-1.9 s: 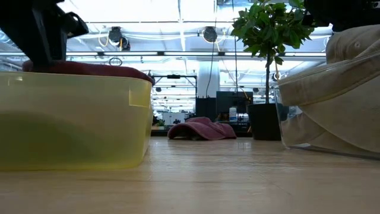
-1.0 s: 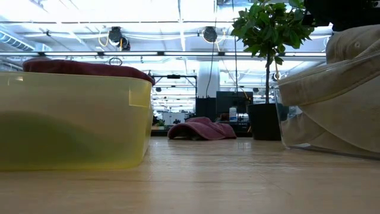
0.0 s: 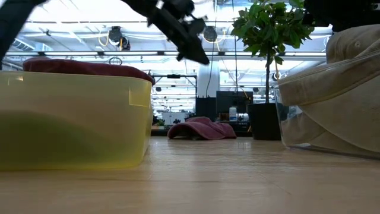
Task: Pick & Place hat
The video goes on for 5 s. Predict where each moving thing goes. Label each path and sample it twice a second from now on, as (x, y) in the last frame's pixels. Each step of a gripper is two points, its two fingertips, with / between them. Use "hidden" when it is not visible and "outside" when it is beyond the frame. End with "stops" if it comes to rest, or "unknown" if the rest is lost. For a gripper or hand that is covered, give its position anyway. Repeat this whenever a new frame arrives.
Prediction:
maroon baseball cap: (202, 129) (202, 129) (202, 129) (202, 129) (201, 129) (191, 108) (170, 57) (132, 20) (88, 15) (70, 29) (72, 46)
robot's left gripper: (209, 64)/(209, 64) (202, 90)/(203, 90) (205, 92)/(207, 90) (202, 112)/(205, 113) (196, 126)/(198, 126) (196, 119)/(197, 119) (178, 53)/(178, 53) outside (93, 7)/(93, 7) outside (78, 27)/(78, 26)

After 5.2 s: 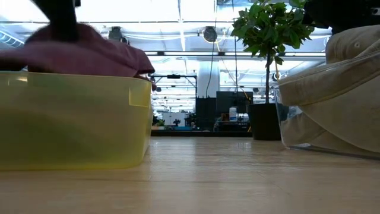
maroon baseball cap: (72, 53) (80, 55) (88, 56) (92, 56) stops
robot's left gripper: (72, 45)/(72, 45) (68, 87)/(68, 87) (75, 45)/(69, 38) (47, 33)/(29, 13) outside outside outside outside (105, 20)/(105, 20) (104, 55)/(104, 55) (103, 60)/(102, 60)
robot's right gripper: (306, 14)/(306, 14) (306, 15)/(306, 15) (306, 15)/(306, 15) (306, 15)/(306, 15) outside outside outside (317, 5)/(317, 5) (310, 28)/(310, 28) (301, 55)/(301, 55) (302, 60)/(302, 60)

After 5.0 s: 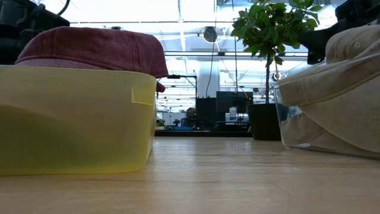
robot's left gripper: (103, 60)/(102, 60) (101, 65)/(101, 65) (102, 74)/(102, 74) (101, 67)/(101, 67) (99, 61)/(99, 61) (97, 52)/(97, 52) stops
robot's right gripper: (302, 60)/(302, 60) (308, 53)/(308, 53) (304, 62)/(304, 62) (301, 63)/(301, 63) (301, 59)/(301, 59) (302, 51)/(302, 51) stops

